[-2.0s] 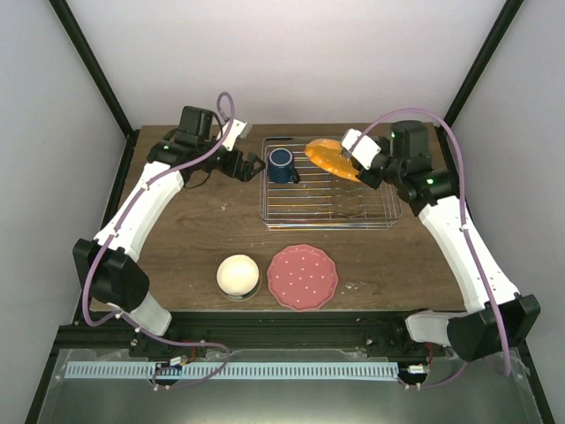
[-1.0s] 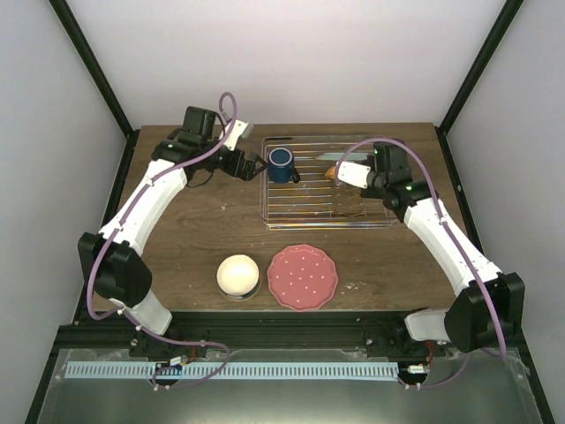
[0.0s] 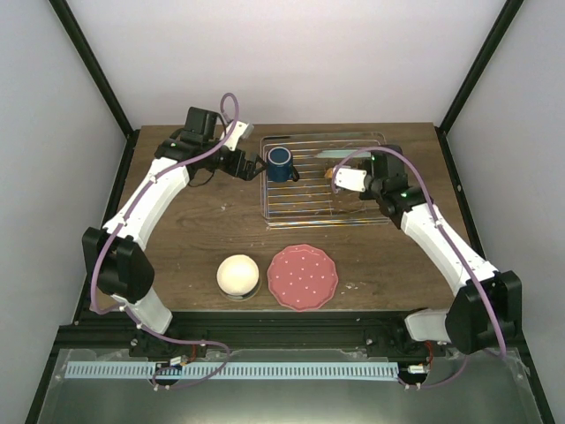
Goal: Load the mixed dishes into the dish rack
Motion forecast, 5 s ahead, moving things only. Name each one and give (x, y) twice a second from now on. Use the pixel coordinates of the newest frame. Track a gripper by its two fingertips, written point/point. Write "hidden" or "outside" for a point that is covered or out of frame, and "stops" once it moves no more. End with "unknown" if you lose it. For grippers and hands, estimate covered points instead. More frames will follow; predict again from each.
robot's left gripper: (241, 155)/(266, 166) (241, 156)/(266, 167) (241, 156)/(265, 167) (243, 163)/(266, 174) (249, 177)/(272, 189) (260, 217)/(280, 233) (256, 237)/(274, 254) (266, 247)/(282, 266) (273, 256)/(283, 268) (281, 261)/(283, 262) (286, 253)/(287, 254)
robot's right gripper: (361, 171)/(362, 164) (352, 174)/(352, 167) (349, 178)/(349, 172) (349, 185)/(351, 165) (338, 196)/(343, 168) (320, 138)/(353, 119) (326, 134)/(362, 125) (327, 136)/(362, 127) (328, 135)/(363, 126) (328, 135)/(363, 125) (333, 136)/(368, 129)

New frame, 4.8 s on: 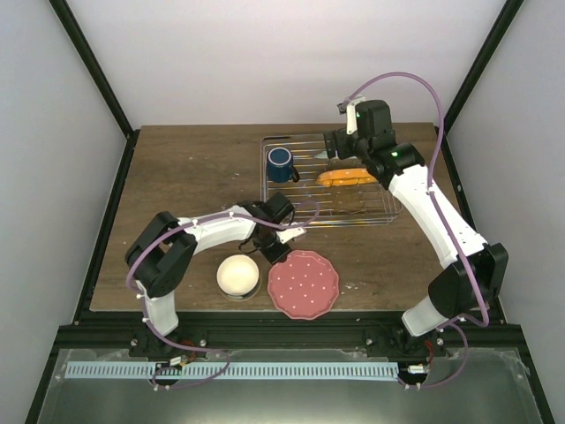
pink dotted plate: (303, 284) (301, 264) (295, 256) (297, 246) (295, 240) (293, 237) (294, 216) (321, 198) (347, 186) (358, 190) (360, 195)
robot's left gripper: (283, 259)/(284, 260) (283, 237)/(284, 239) (275, 228)/(276, 229) (277, 216)/(278, 218) (275, 210)/(276, 212) (270, 199)/(278, 210) (248, 171)/(272, 193) (235, 163)/(262, 181) stops
robot's right gripper: (328, 135)/(364, 125) (342, 153)/(374, 149) (322, 200)/(344, 195) (306, 224)/(322, 214) (308, 228)/(313, 225) (307, 225)/(310, 223) (308, 205)/(312, 202) (327, 177)/(331, 172) (358, 176)/(361, 169) (370, 184)/(371, 176) (366, 184)/(367, 177)

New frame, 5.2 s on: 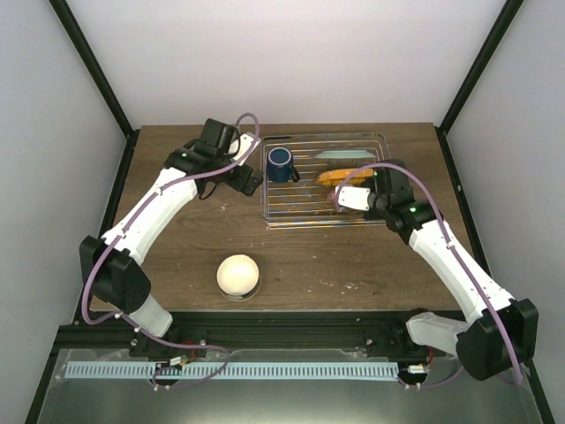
cream and dark teal bowl: (238, 276) (238, 276) (238, 276) (238, 276) (238, 276) (238, 276) (238, 276) (240, 275) (244, 271) (245, 249) (247, 207)
robot's left gripper: (235, 163)/(262, 181) (235, 165)/(262, 182) (235, 165)/(262, 182) (236, 167)/(263, 184) (235, 189)/(262, 203) (221, 230)/(251, 235) (214, 264)/(245, 269) (217, 270)/(235, 273) (226, 270)/(228, 270) (230, 249)/(232, 249) (226, 207)/(229, 207)
robot's right gripper: (364, 191)/(365, 184) (358, 194)/(358, 187) (351, 195)/(351, 181) (341, 202)/(344, 176) (315, 222)/(320, 196) (288, 162)/(305, 141) (297, 122)/(321, 110) (301, 137)/(325, 125) (303, 141)/(327, 128) (300, 144)/(323, 131) (290, 159)/(313, 149)

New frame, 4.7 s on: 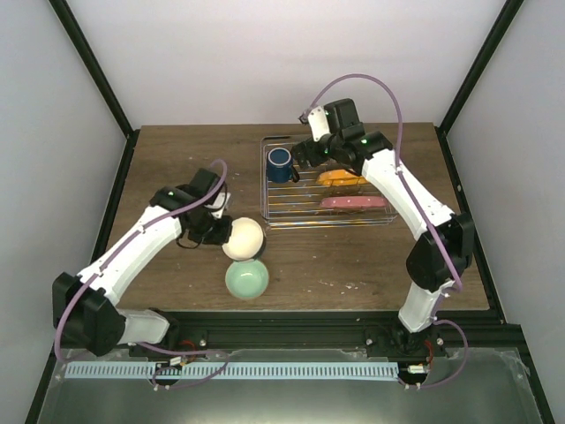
cream and dark teal bowl: (244, 238) (249, 192) (256, 162) (258, 159) (260, 158) (263, 158) (264, 162) (266, 165) (268, 166) (271, 166) (279, 168)
robot's left gripper: (226, 239)/(228, 239) (227, 187)/(229, 187) (238, 158)/(240, 158) (239, 153)/(241, 153) (244, 155)/(246, 155) (245, 155)/(247, 156) (247, 160)/(249, 161) (248, 166)/(256, 167) (246, 168)/(259, 170) (226, 160)/(245, 160) (214, 162)/(233, 162)
robot's right gripper: (293, 153)/(319, 138) (284, 161)/(304, 153) (277, 168)/(289, 167) (273, 169)/(284, 170) (267, 163)/(277, 160) (267, 162)/(274, 160) (268, 164)/(275, 163) (268, 166)/(275, 163) (268, 167)/(277, 165) (274, 165)/(287, 160) (273, 172)/(291, 162)

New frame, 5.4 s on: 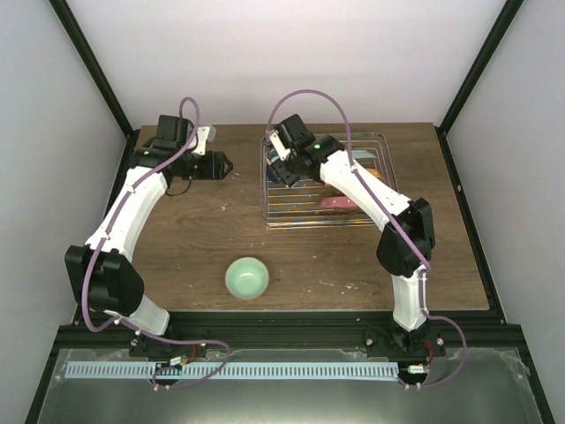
cream and dark teal bowl: (286, 170) (288, 180) (289, 187) (291, 193) (292, 196) (295, 200) (296, 203) (294, 204) (295, 205) (298, 200) (304, 191)
robot's right gripper: (277, 173)/(295, 159) (291, 182)/(308, 166) (296, 190)/(308, 172) (304, 190)/(314, 172) (299, 206)/(314, 179) (295, 213)/(312, 186) (297, 216)/(313, 189) (284, 212)/(302, 187) (285, 218)/(303, 193) (294, 211)/(311, 184) (304, 198)/(322, 174)

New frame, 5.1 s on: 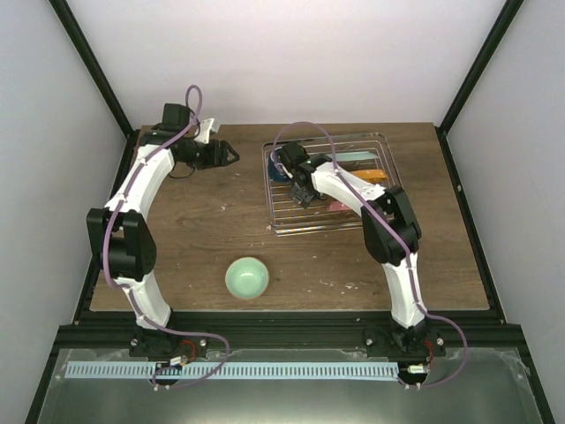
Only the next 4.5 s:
light green bowl: (247, 278) (247, 278) (247, 278) (247, 278) (247, 278) (250, 276) (262, 253) (277, 207) (293, 159) (290, 152)
robot's left gripper: (221, 160)/(238, 158) (221, 161)/(238, 158) (224, 186)/(241, 184) (217, 237)/(238, 235) (222, 275)/(245, 276) (234, 275)/(238, 276) (251, 256)/(253, 257) (267, 220)/(268, 220) (291, 159)/(291, 159) (286, 150)/(286, 151)
robot's right gripper: (306, 196)/(324, 172) (302, 197)/(321, 172) (287, 175)/(311, 151) (324, 119)/(358, 114) (329, 133)/(362, 129) (333, 134)/(367, 130) (332, 131)/(365, 127) (324, 151)/(340, 153) (314, 155)/(314, 156) (317, 163)/(313, 163)

